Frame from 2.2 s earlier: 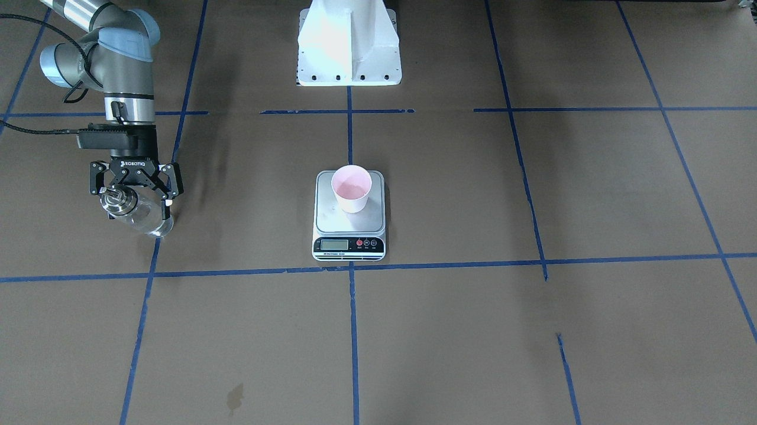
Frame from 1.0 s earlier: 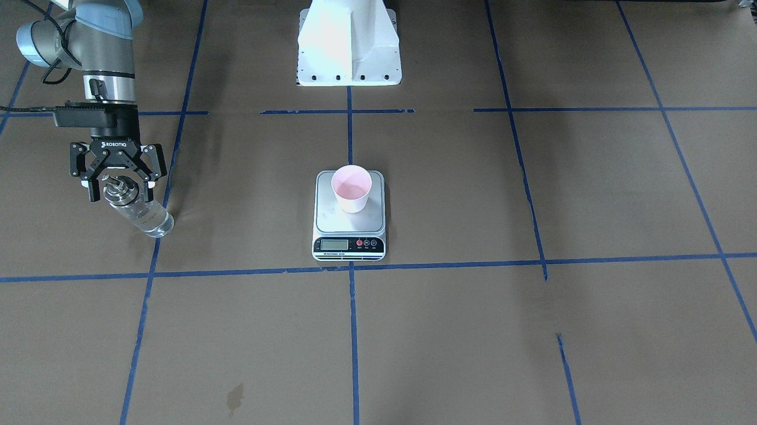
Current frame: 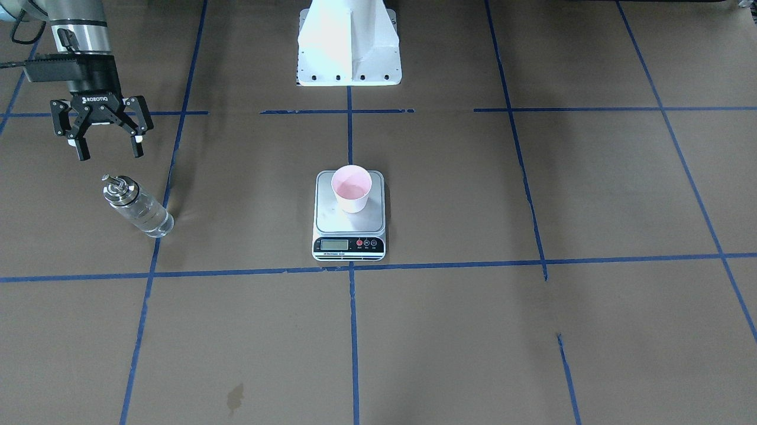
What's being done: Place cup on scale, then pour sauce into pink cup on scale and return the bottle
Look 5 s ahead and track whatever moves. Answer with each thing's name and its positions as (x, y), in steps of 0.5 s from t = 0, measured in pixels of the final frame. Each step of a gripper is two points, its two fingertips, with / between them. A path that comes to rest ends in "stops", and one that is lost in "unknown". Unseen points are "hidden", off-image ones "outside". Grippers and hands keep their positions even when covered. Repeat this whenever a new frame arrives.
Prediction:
robot's right gripper: (139, 158)/(89, 161) (114, 117)/(64, 123) (1, 124)/outside outside outside outside outside outside outside outside outside

